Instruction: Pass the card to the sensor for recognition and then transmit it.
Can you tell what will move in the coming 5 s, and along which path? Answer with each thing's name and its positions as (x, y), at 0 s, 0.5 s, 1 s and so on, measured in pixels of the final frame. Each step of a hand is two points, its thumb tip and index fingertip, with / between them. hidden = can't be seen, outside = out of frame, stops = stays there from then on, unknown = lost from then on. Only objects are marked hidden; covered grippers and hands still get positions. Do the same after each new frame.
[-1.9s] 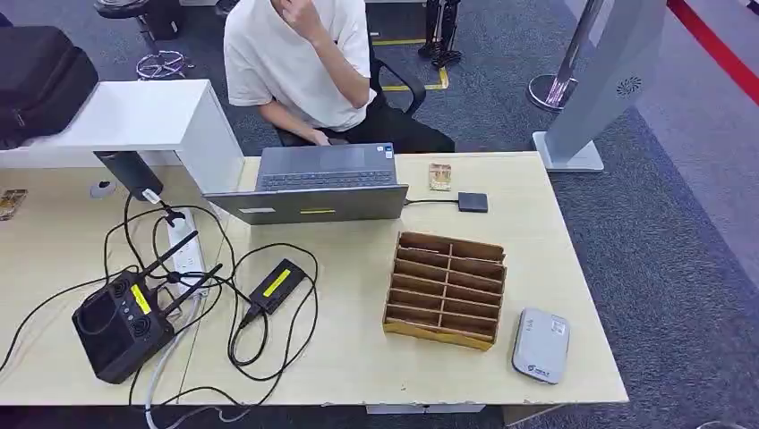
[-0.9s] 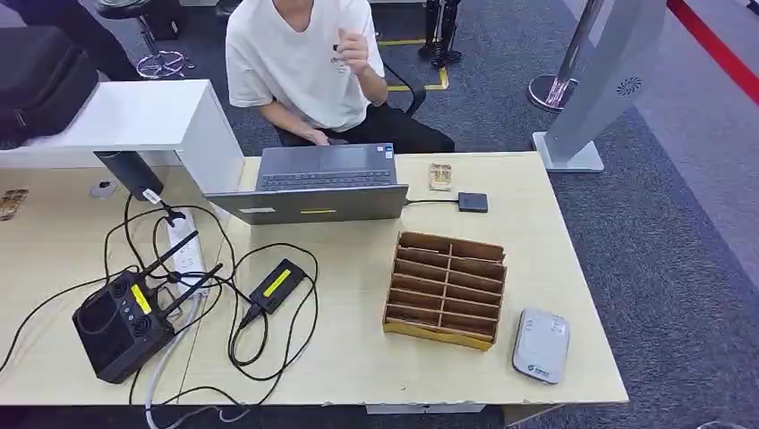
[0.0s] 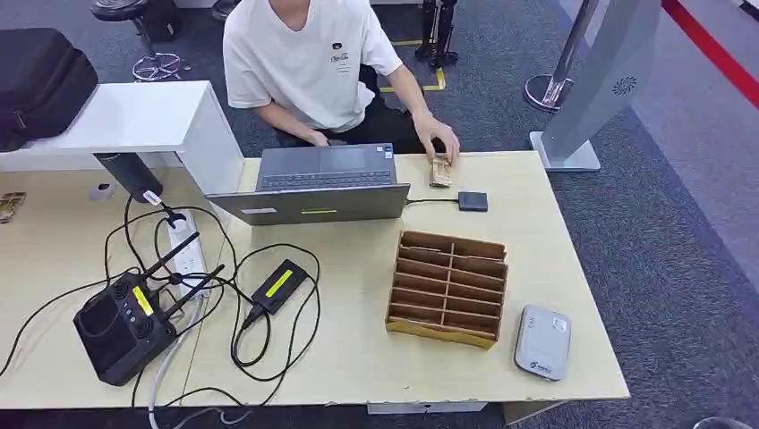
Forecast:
small orange printed card: (440, 172) (459, 148) (528, 164) (569, 179) (597, 194) (564, 183) (533, 132) (542, 142) (563, 162) (606, 226) (616, 274)
robot hand: outside outside outside outside (628, 213)/(688, 145) (552, 171)/(600, 93) (546, 135)/(567, 95) (558, 131)/(555, 118) (579, 145)/(575, 133) (624, 212)/(616, 200) (634, 256)/(621, 248)
human hand on the right: (432, 159)/(449, 161) (458, 145)/(453, 152) (531, 160)/(523, 169) (568, 173)/(556, 183) (592, 184)/(578, 195) (559, 169)/(550, 185) (523, 130)/(532, 149) (509, 143)/(515, 156) (455, 121)/(453, 132) (388, 139)/(385, 147) (368, 145)/(364, 153)
human hand on the left: (326, 141)/(325, 149) (328, 141)/(326, 149) (353, 141)/(349, 148) (356, 141)/(351, 148) (357, 141)/(353, 148) (355, 141)/(351, 148) (356, 141)/(351, 148) (355, 141)/(351, 148) (356, 141)/(351, 148) (348, 141)/(343, 148) (334, 138)/(331, 147)

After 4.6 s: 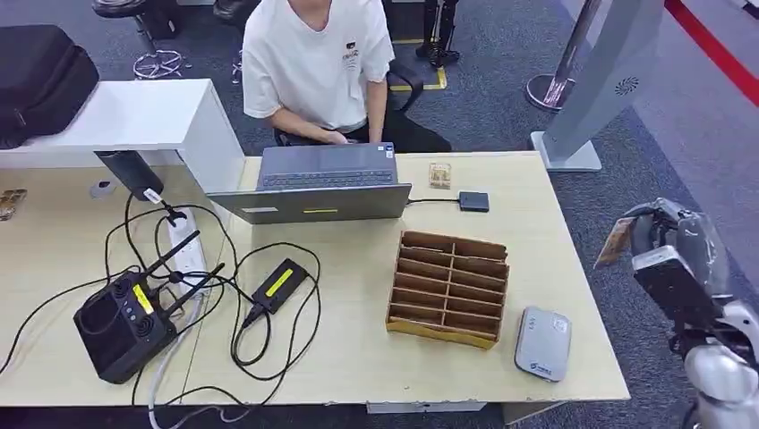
small orange printed card: (615, 241) (617, 282) (575, 309) (556, 319) (544, 326) (542, 331) (543, 326) (586, 252) (524, 282) (522, 274) (521, 270)
robot hand: (633, 228)/(625, 216) (634, 263)/(620, 256) (588, 293)/(575, 286) (569, 302)/(557, 297) (557, 310)/(546, 306) (555, 316)/(544, 311) (556, 308)/(547, 302) (606, 230)/(593, 224) (632, 104)/(617, 101) (530, 89)/(519, 80) (489, 92)/(498, 29)
human hand on the right: (375, 146)/(371, 153) (366, 145)/(362, 153) (363, 145)/(358, 153) (368, 145)/(362, 154) (371, 146)/(364, 154) (371, 146)/(364, 154) (371, 146)/(364, 154) (371, 146)/(364, 154) (374, 146)/(368, 154) (407, 134)/(416, 138) (479, 212)/(498, 229)
human hand on the left: (346, 141)/(342, 148) (331, 137)/(328, 147) (340, 139)/(331, 147) (338, 140)/(330, 148) (337, 141)/(330, 148) (336, 141)/(330, 148) (336, 141)/(330, 148) (337, 142)/(330, 148) (330, 142)/(325, 149) (331, 142)/(326, 149) (351, 141)/(340, 148)

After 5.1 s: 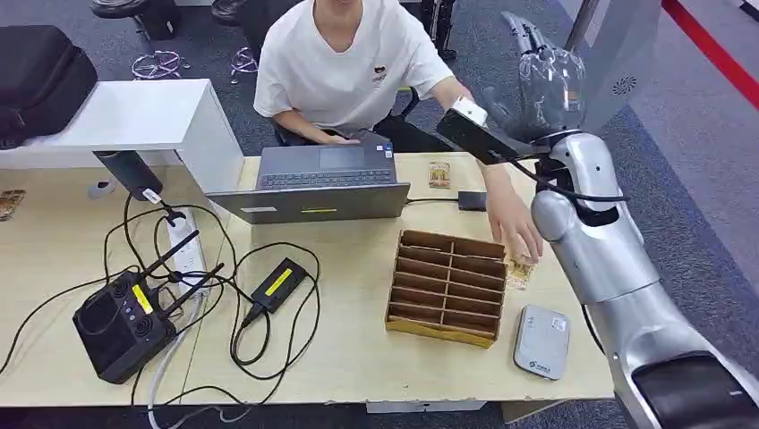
small orange printed card: (521, 270) (515, 261) (440, 173) stops
robot hand: (489, 95)/(504, 14) (536, 123)/(562, 17) (560, 191)/(625, 104) (549, 275)/(604, 199) (494, 342)/(532, 270) (420, 388)/(444, 307) (403, 388)/(408, 316) (414, 369)/(408, 308) (408, 360)/(403, 298) (412, 354)/(409, 290) (426, 353)/(427, 289)
human hand on the right: (498, 239)/(519, 262) (504, 243)/(519, 257) (434, 165)/(448, 177) (427, 172)/(444, 182) (423, 177)/(442, 184) (426, 180)/(444, 184) (426, 180)/(438, 184) stops
human hand on the left: (358, 141)/(345, 147) (347, 141)/(339, 148) (352, 141)/(343, 148) (345, 141)/(338, 148) (342, 141)/(336, 148) (346, 141)/(338, 148) (339, 141)/(333, 148) stops

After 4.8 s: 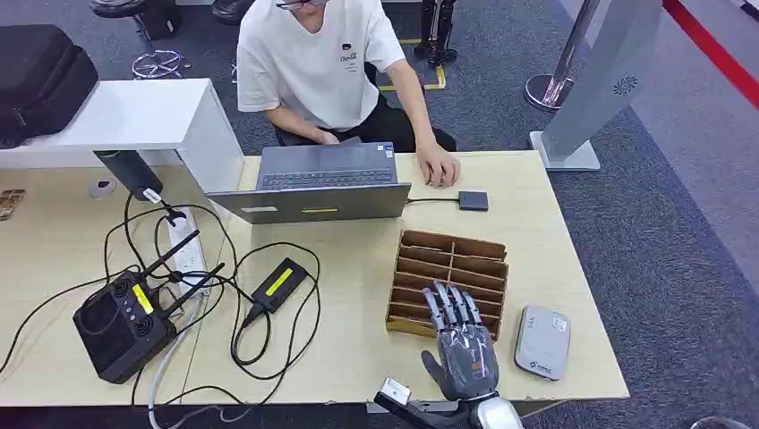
small orange printed card: hidden hidden hidden hidden hidden hidden (427, 324) (428, 335) (440, 311) (452, 264) (451, 196)
brown slotted wooden organizer: (446, 289) (446, 289) (446, 289) (446, 289) (446, 289) (446, 289) (446, 289) (447, 308) (450, 316) stops
robot hand: (426, 354)/(426, 290) (426, 352)/(428, 287) (426, 349)/(431, 284) (426, 349)/(433, 284) (427, 354)/(434, 289) (420, 348)/(427, 283) (423, 332)/(422, 318) (427, 333)/(421, 320) (442, 300)/(436, 287) (456, 247)/(450, 235) (456, 178)/(450, 165)

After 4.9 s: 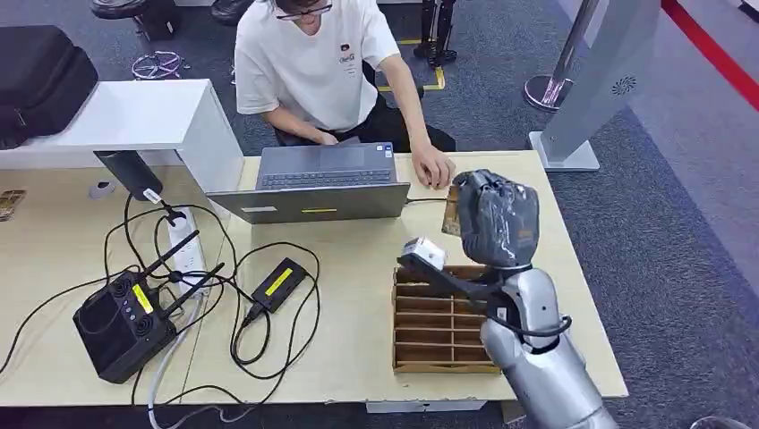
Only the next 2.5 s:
small orange printed card: (457, 210) (429, 140) (413, 98) hidden (432, 148) (430, 168)
robot hand: (463, 192)/(455, 180) (432, 121)/(427, 106) (406, 87)/(401, 71) (393, 100)/(387, 75) (425, 100)/(421, 54) (582, 96)/(587, 40)
human hand on the right: (423, 184)/(434, 186) (417, 180)/(429, 183) (392, 168)/(412, 165) (371, 140)/(397, 135) (418, 132)/(432, 136) (430, 157)/(451, 159)

